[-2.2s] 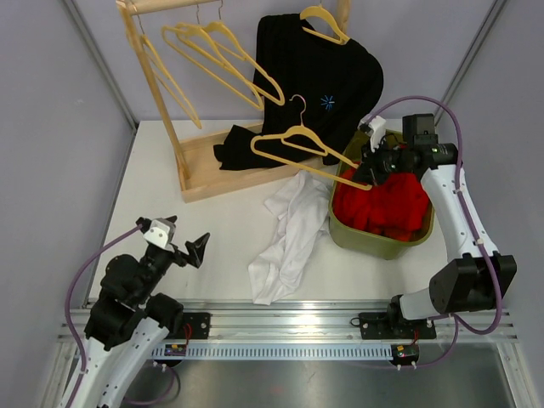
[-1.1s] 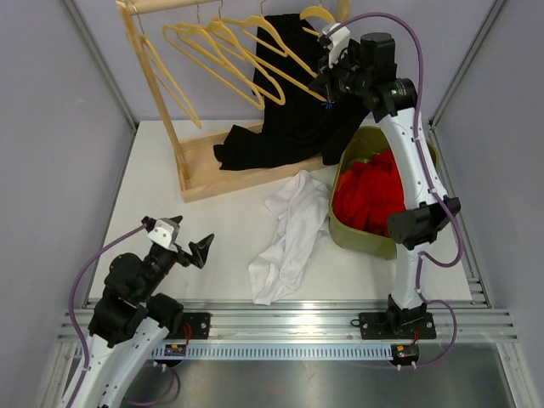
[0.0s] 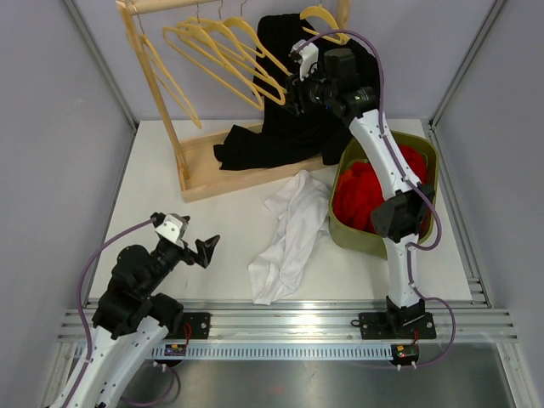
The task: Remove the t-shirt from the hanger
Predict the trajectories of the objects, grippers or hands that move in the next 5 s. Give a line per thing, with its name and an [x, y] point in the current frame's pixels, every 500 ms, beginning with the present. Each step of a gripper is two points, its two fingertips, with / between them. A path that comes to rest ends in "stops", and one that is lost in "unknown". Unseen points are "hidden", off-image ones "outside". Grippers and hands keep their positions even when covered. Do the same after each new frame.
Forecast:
white t-shirt: [291, 235] [291, 235] [291, 235] [287, 236] [276, 233] [274, 224] [271, 217] [274, 215] [333, 151] [380, 133] [368, 162]
robot's left gripper: [191, 218]/[219, 235] [218, 220]/[242, 231] [271, 233]/[294, 242] [295, 232]/[298, 233] [276, 216]/[276, 216] [276, 201]/[277, 201] [278, 186]/[278, 186] [273, 176]/[279, 182] [210, 179]/[240, 199] [199, 208]/[230, 225] [199, 208]/[229, 226]
robot's right gripper: [282, 104]/[291, 96] [319, 134]/[340, 112] [335, 210]/[348, 189] [339, 206]/[352, 185] [333, 228]/[334, 201] [298, 218]/[294, 190] [275, 225]/[270, 201] [274, 215]/[274, 215] [328, 155]/[328, 154] [382, 134]/[383, 133] [366, 165]/[367, 166]

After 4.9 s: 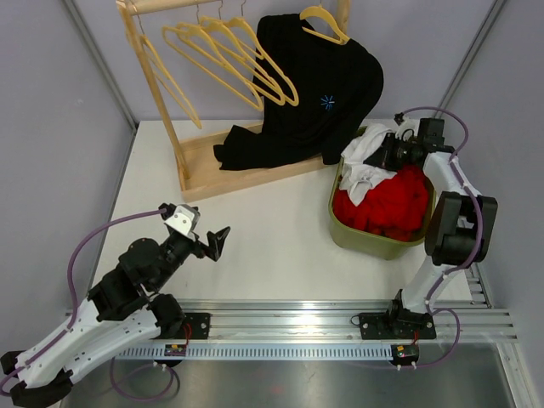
black t-shirt: [306, 99] [306, 99] [306, 99] [306, 99] [306, 99] [305, 99] [304, 99] [301, 98] [299, 96] [299, 95] [301, 116]
yellow hanger: [322, 36] [322, 36] [322, 36] [322, 36] [322, 36] [322, 36] [319, 35] [316, 32] [312, 24] [308, 22] [309, 62]
robot's right gripper: [365, 163]/[367, 164] [363, 172]/[374, 172] [375, 148]/[395, 144] [383, 90]/[405, 73] [358, 67]/[376, 57] [358, 64]/[362, 61] [356, 65]/[356, 65] [353, 61]/[353, 61] [342, 60]/[342, 60] [347, 48]/[347, 48] [357, 93]/[357, 93]

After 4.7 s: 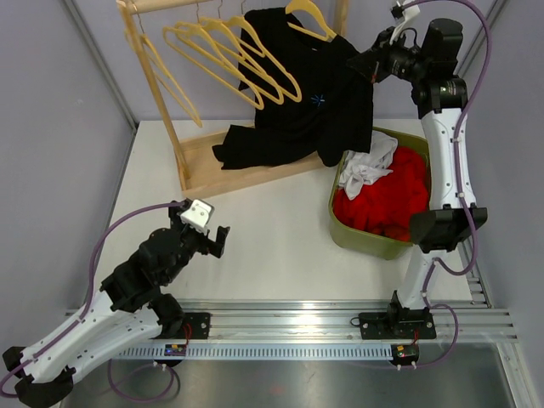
black t-shirt: [301, 98] [301, 132] [302, 167] [293, 194] [271, 210] [262, 218] [259, 220] [258, 219] [256, 218] [255, 223] [255, 223]
yellow hanger: [308, 28] [311, 92] [314, 155] [299, 208] [276, 234] [268, 240] [264, 239] [257, 232] [243, 219] [240, 209] [239, 205]
robot's left gripper: [198, 210]/[229, 227] [199, 211]/[229, 228] [202, 211]/[231, 230] [227, 215]/[249, 242] [242, 215]/[256, 243] [241, 228]/[249, 247] [245, 238]/[247, 245] [249, 239]/[249, 240] [230, 224]/[230, 225] [234, 214]/[235, 214] [234, 210]/[235, 210]
robot's right gripper: [350, 60]/[350, 60] [362, 127]/[362, 127] [361, 181]/[361, 181] [355, 222]/[355, 222] [334, 231]/[334, 231] [320, 228]/[320, 228] [317, 225]/[317, 225] [314, 219]/[314, 219] [312, 195]/[320, 166] [257, 206]/[272, 182] [254, 194]/[274, 176]

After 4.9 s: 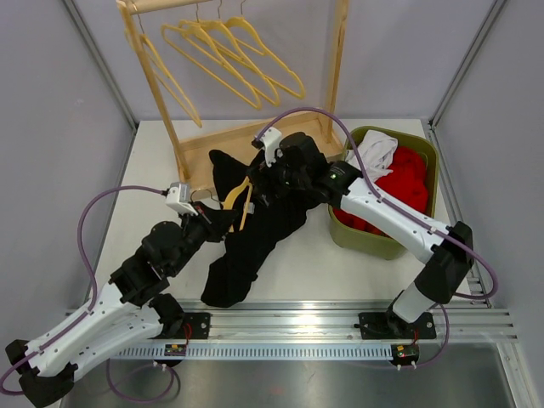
yellow hanger: [240, 205] [236, 204] [239, 204] [244, 203] [248, 202] [248, 204] [245, 198] [244, 195] [242, 193] [241, 193] [257, 207]
robot's left gripper: [235, 210]/[235, 210] [232, 210]/[233, 210] [243, 219]/[243, 220] [238, 224]/[238, 224] [243, 218]/[244, 219] [229, 227]/[230, 228] [224, 221]/[225, 221] [230, 221]/[230, 221] [228, 219]/[229, 219] [223, 220]/[224, 221] [239, 226]/[239, 226]
robot's right gripper: [254, 193]/[274, 174] [263, 177]/[263, 177] [292, 145]/[292, 145] [290, 148]/[290, 148] [296, 135]/[296, 135] [294, 169]/[294, 169] [299, 180]/[299, 180] [304, 189]/[304, 189] [304, 194]/[304, 194] [303, 196]/[303, 196] [313, 198]/[317, 182]

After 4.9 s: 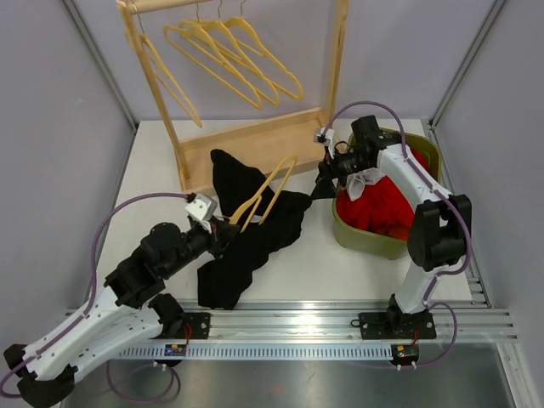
yellow hanger: [256, 206] [269, 217] [268, 224] [265, 220] [265, 214] [280, 195] [289, 196] stops
robot's left gripper: [238, 225]/[238, 226] [247, 230]/[247, 231] [243, 232]/[244, 233] [243, 229]/[243, 230] [213, 203]/[239, 226] [214, 211]/[243, 218] [222, 198]/[251, 208] [219, 178]/[241, 165] [228, 187]/[245, 173] [237, 175]/[241, 170] [243, 168]/[243, 168]
robot's right gripper: [311, 198]/[315, 183] [326, 202]/[321, 174] [325, 198]/[318, 172] [313, 197]/[311, 190] [322, 196]/[322, 196] [336, 186]/[336, 186] [353, 192]/[353, 192] [344, 191]/[344, 191] stops

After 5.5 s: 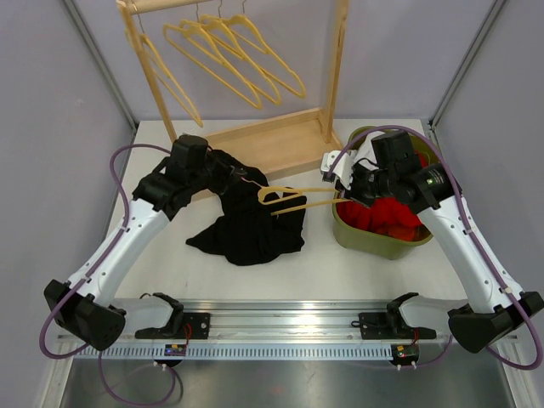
black t-shirt: [249, 218] [249, 218] [248, 217] [244, 213] [243, 213] [245, 213] [245, 213] [246, 212] [246, 212] [239, 211] [238, 212]
yellow hanger: [288, 201] [285, 204] [282, 204] [277, 204] [277, 204] [279, 200] [273, 189] [270, 189] [273, 188] [293, 183] [323, 169]
robot's left gripper: [243, 174]/[243, 174] [224, 204]/[246, 187] [228, 203]/[248, 185] [230, 207]/[238, 194] [227, 212]/[237, 193] [189, 213]/[204, 189] [218, 215]/[238, 209] [228, 212]/[250, 207] [230, 205]/[230, 205] [197, 206]/[197, 206] [188, 207]/[211, 199]
robot's right gripper: [341, 194]/[341, 194] [340, 195]/[340, 195] [337, 197]/[337, 197] [331, 198]/[331, 198] [332, 198]/[332, 198] [337, 194]/[337, 194] [328, 187]/[328, 187] [321, 187]/[321, 187] [326, 186]/[326, 186] [352, 182]/[352, 182] [376, 180]/[376, 180]

